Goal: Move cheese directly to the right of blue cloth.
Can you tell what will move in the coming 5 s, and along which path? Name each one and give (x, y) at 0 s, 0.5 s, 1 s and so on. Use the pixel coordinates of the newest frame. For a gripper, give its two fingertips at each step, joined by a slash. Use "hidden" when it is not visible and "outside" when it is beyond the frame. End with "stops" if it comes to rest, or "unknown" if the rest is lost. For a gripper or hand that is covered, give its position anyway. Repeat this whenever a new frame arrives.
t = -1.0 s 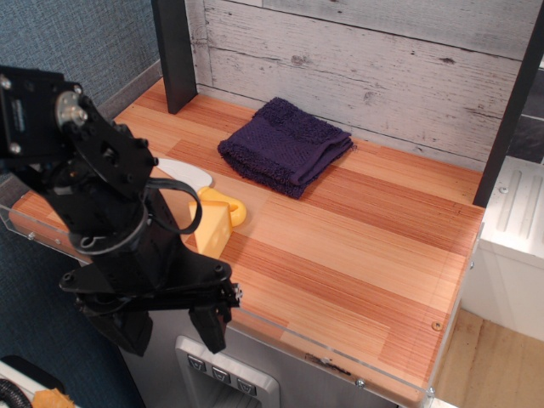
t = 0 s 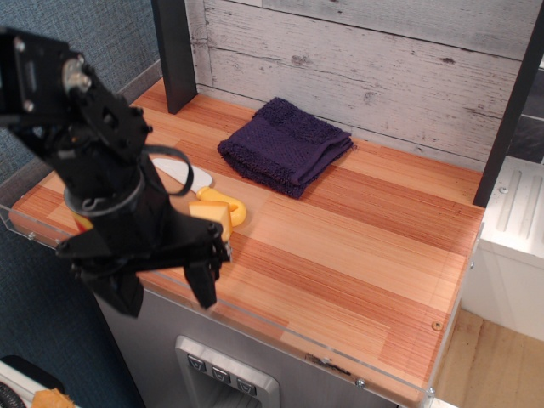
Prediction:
yellow cheese wedge: (211, 232) (211, 232) (211, 232) (211, 232) (213, 231) (220, 228) (251, 215) (314, 194) (367, 179) (401, 173) (409, 173)
black robot gripper: (133, 314)/(208, 306) (157, 264)/(226, 254) (173, 244)/(241, 235) (182, 242)/(244, 232) (190, 242)/(241, 232) (199, 242)/(247, 229) (230, 233)/(276, 213) (295, 213)/(332, 181) (353, 192)/(379, 161) (389, 184)/(413, 157) (399, 184)/(423, 158)

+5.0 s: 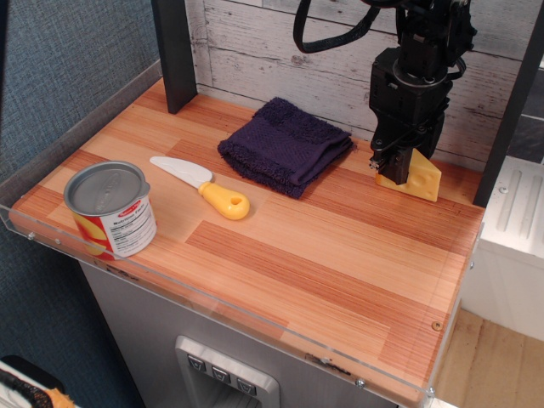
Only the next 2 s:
black robot gripper: (399, 184)/(423, 158) (397, 188)/(432, 154) (391, 176)/(432, 142) (355, 158)/(404, 125) (263, 139)/(321, 112)

